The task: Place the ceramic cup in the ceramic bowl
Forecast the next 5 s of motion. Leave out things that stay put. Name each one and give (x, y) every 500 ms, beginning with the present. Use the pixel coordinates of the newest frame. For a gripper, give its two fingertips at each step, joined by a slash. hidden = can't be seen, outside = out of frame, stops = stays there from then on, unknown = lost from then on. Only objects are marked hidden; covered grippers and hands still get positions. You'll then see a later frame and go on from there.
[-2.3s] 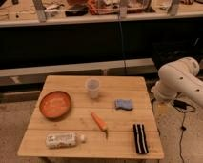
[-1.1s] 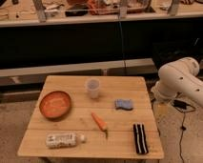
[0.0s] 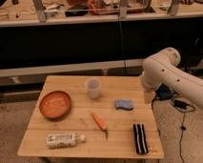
robot's right gripper: (145, 103)/(139, 82) (135, 98)/(127, 77) (127, 95)/(118, 75) (121, 93)/(112, 75) (115, 92)/(106, 74) (112, 92)/(102, 75) (110, 93)/(100, 76) (109, 94)/(99, 77) (109, 95)/(97, 79) (109, 96)/(97, 81) (108, 98)/(95, 84)

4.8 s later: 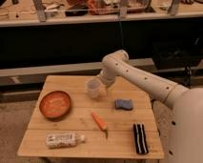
translucent white cup: (93, 88) (93, 88) (93, 88) (93, 88) (93, 88) (93, 88) (92, 88) (90, 88) (83, 86) (75, 85) (70, 86)
robot's right gripper: (108, 97)/(95, 82) (106, 99)/(93, 85) (105, 100)/(92, 87) (105, 100)/(91, 87) (104, 100)/(90, 88) (102, 99)/(90, 89) (97, 97)/(92, 93) (94, 94)/(93, 94) (89, 91)/(88, 91) (82, 91)/(81, 90) (76, 92)/(75, 91)

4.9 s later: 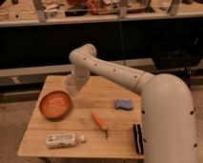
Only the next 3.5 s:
translucent white cup: (71, 85) (64, 88) (59, 90) (58, 91) (56, 92) (55, 92) stops
robot's right gripper: (78, 92)/(77, 91) (71, 93)/(70, 93) (67, 95)/(66, 94) (65, 96)/(64, 95) (65, 96)/(61, 95) (65, 97)/(60, 95) (66, 97)/(58, 95) (69, 98)/(54, 93)

